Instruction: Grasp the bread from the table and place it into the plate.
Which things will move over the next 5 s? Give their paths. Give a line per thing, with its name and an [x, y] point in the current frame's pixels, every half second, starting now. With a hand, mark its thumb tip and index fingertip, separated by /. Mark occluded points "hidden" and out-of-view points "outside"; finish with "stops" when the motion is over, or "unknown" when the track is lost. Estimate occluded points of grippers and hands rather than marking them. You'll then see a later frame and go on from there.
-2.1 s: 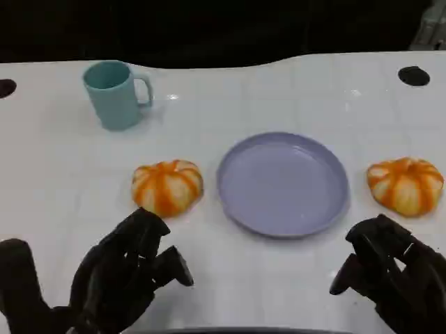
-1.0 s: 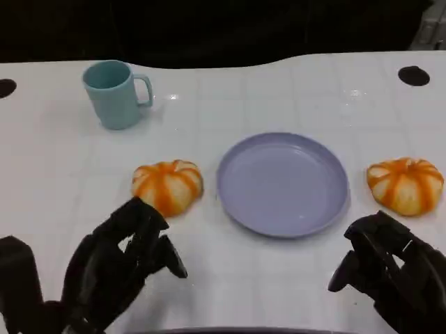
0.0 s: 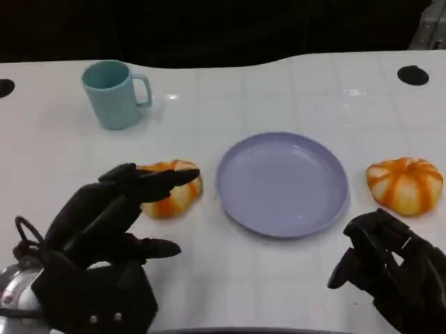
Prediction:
orange-striped bread roll: [167, 188] [167, 188] [167, 188] [167, 188] [168, 188] [173, 186] [177, 176] [179, 137] [211, 121] [259, 136] [287, 160]
left black robot hand: [180, 249]/[199, 173] [165, 241]/[202, 159] [162, 224]/[196, 153] [164, 214]/[184, 159] [165, 210]/[179, 163] [167, 208]/[181, 166] [169, 199]/[183, 161] [173, 163]/[184, 125] [203, 148]/[215, 110] [247, 161]/[264, 123] [273, 182]/[293, 146]
right black robot hand: [330, 287]/[345, 232] [330, 285]/[345, 232] [330, 286]/[345, 232] [331, 289]/[346, 236] [332, 292]/[347, 238] [333, 293]/[347, 239] [333, 294]/[348, 240] [333, 294]/[348, 240] [333, 294]/[348, 239] [331, 296]/[347, 241] [329, 299]/[344, 244]

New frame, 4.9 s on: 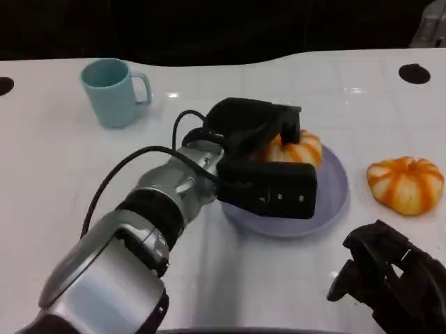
orange-striped bread roll: [286, 157] [289, 176] [294, 194] [289, 202] stops
left black robot hand: [272, 180]/[292, 143] [275, 193]/[295, 161] [275, 191]/[298, 153] [265, 177]/[284, 128] [272, 164]/[286, 111] [245, 186]/[241, 139] [207, 237]/[181, 185] [199, 274]/[174, 222] [202, 278]/[178, 225] [199, 282]/[176, 229] [196, 286]/[174, 233]

